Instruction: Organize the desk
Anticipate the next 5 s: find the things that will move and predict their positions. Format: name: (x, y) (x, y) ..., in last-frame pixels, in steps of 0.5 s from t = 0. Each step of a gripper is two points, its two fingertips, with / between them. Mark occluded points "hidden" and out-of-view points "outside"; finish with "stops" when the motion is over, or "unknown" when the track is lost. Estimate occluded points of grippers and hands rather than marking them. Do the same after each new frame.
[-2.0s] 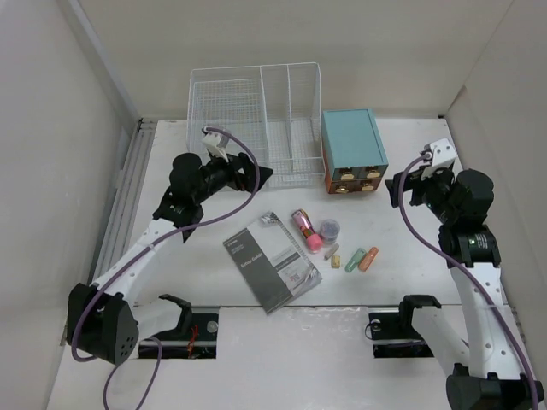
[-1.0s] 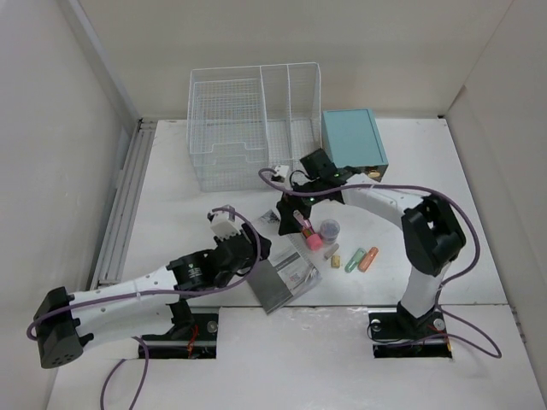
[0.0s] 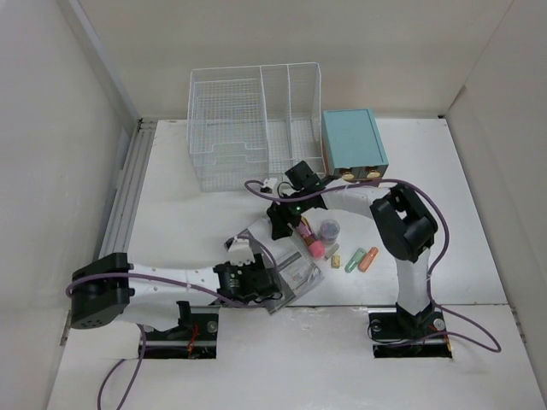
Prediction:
grey setup guide booklet: (275, 263) (285, 269) (281, 196) (308, 119) (310, 103) (306, 103) (308, 99) (308, 116) (299, 120) stops
robot's left gripper: (248, 282)/(264, 278) (248, 287)/(270, 280) (255, 272)/(276, 267) (251, 269)/(271, 263) (253, 271)/(273, 266) (253, 273)/(274, 268) (253, 275)/(274, 270) (254, 275)/(273, 270) (258, 272)/(278, 269) (275, 237)/(291, 230) (296, 229)/(315, 220)
robot's right gripper: (272, 238)/(277, 228) (273, 238)/(273, 238) (281, 175)/(281, 174) (327, 92)/(329, 91) (322, 77)/(324, 77) (310, 81)/(312, 81) (308, 87)/(310, 87) (297, 109)/(317, 108) (318, 107)/(318, 107) (341, 182)/(361, 176) (335, 188)/(349, 189)

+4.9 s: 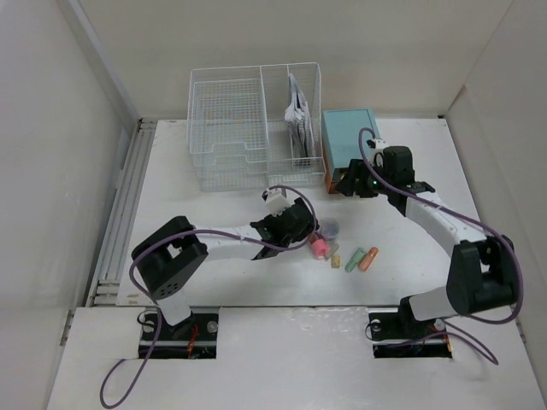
pink-capped tube: (312, 236) (312, 236) (312, 236) (313, 240) (309, 249) (304, 238) (311, 200) (330, 176) (341, 175) (348, 181) (350, 190)
clear drawer with gold knob: (345, 173) (345, 173) (345, 173) (345, 173) (348, 181) (350, 189) (352, 198) stops
robot's left gripper: (296, 230)/(315, 220) (298, 227)/(317, 217) (298, 226)/(316, 217) (302, 228)/(315, 222) (299, 234)/(313, 228) (288, 225)/(303, 219) (297, 187)/(312, 181) (318, 155)/(334, 149) (330, 158)/(346, 155) (341, 167)/(357, 166) (337, 172)/(364, 171)
robot's right gripper: (335, 187)/(350, 187) (334, 178)/(348, 181) (340, 174)/(352, 178) (342, 178)/(351, 180) (346, 192)/(356, 194) (349, 206)/(359, 207) (348, 221)/(366, 220) (352, 219)/(369, 215) (380, 204)/(380, 204) (390, 201)/(391, 201) (388, 202)/(391, 202)

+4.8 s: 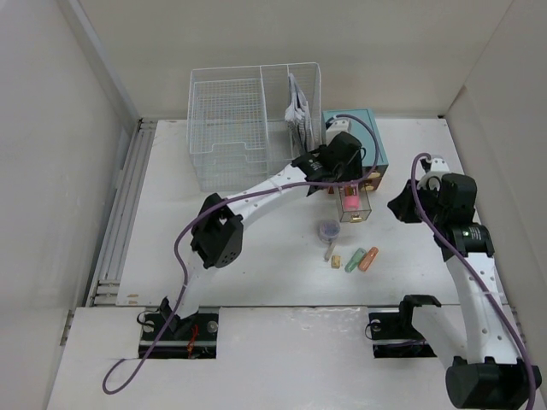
pink-capped tube: (350, 189) (349, 192) (348, 194) (347, 184) (344, 171) hidden hidden hidden hidden hidden hidden
clear drawer with gold knob: (352, 200) (352, 200) (352, 200) (350, 190) (347, 177) (345, 173) stops
robot's left gripper: (341, 172)/(360, 171) (344, 165)/(356, 165) (314, 185)/(322, 186) (313, 233)/(339, 237) (305, 241)/(332, 245) (317, 231)/(344, 236) (313, 230)/(337, 234) (313, 228)/(331, 231) (319, 216)/(338, 218) (322, 208)/(342, 210) (322, 204)/(341, 206)
robot's right gripper: (389, 202)/(391, 202) (383, 204)/(383, 204) (368, 218)/(368, 218) (356, 215)/(356, 215) (347, 190)/(347, 190) (346, 178)/(346, 178) (345, 180)/(345, 180) (346, 164)/(359, 162) (369, 177)/(384, 180) (364, 176)/(378, 181) (365, 175)/(375, 178)

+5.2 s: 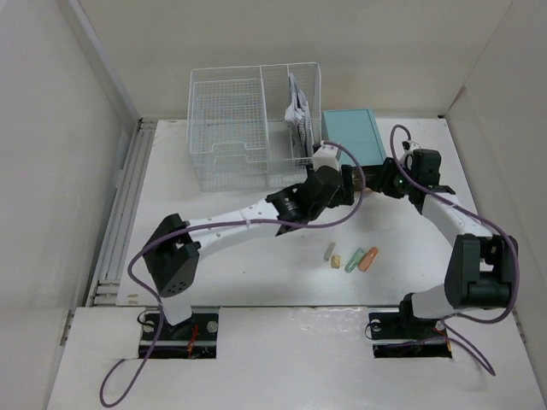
clear drawer with gold knob: (373, 175) (376, 183) (377, 188) (378, 190) (378, 190) (377, 187) (374, 179) (372, 173) stops
robot's left gripper: (333, 185)/(353, 187) (357, 171)/(375, 175) (363, 166)/(382, 170) (364, 171)/(382, 174) (362, 169)/(386, 174) (356, 162)/(379, 167) (332, 175)/(354, 179) (325, 221)/(347, 227) (323, 236)/(344, 243) (323, 244)/(340, 250) (328, 249)/(333, 251)
robot's right gripper: (368, 183)/(377, 186) (370, 202)/(380, 204) (371, 206)/(381, 208) (371, 209)/(381, 211) (372, 209)/(381, 211) (372, 209)/(381, 211) (369, 195)/(377, 197) (364, 177)/(372, 180) (362, 175)/(370, 178) (357, 182)/(369, 184) (364, 184)/(375, 183)

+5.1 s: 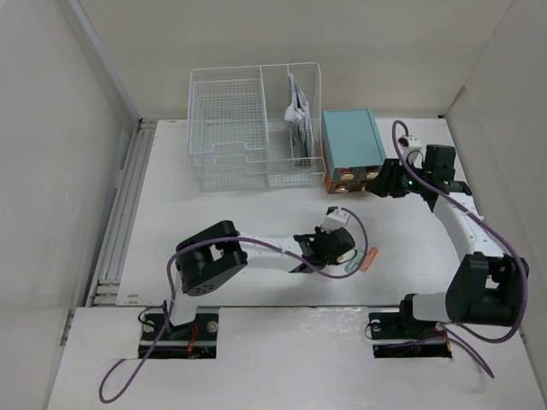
robot's left gripper: (328, 249)/(332, 251) (328, 235)/(332, 236) (311, 243)/(315, 244) (309, 250)/(314, 251) (312, 253)/(317, 254) stops
robot's right gripper: (366, 187)/(375, 186) (365, 201)/(378, 203) (361, 190)/(373, 194) (360, 185)/(369, 190) (359, 185)/(369, 190) (363, 186)/(373, 193) (364, 187)/(373, 193) (363, 187)/(366, 190) (362, 188)/(370, 196) (361, 187)/(367, 194) (362, 187)/(366, 191)

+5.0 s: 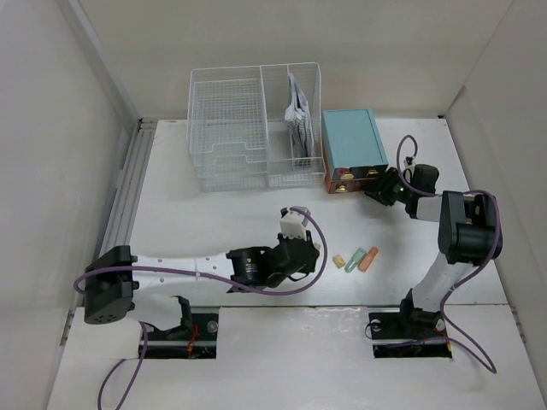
clear drawer with gold knob: (367, 184) (367, 184) (367, 184) (367, 184) (367, 184) (367, 184) (367, 184) (367, 184) (367, 186) (368, 193) (369, 199)
robot's right gripper: (362, 187)/(366, 191) (365, 185)/(372, 192) (366, 185)/(371, 190) (367, 186)/(371, 191) (371, 201)/(377, 206) (369, 190)/(374, 197) (368, 182)/(372, 189) (365, 183)/(368, 189) (367, 186)/(368, 190) (368, 201)/(371, 205) (371, 211)/(375, 214)

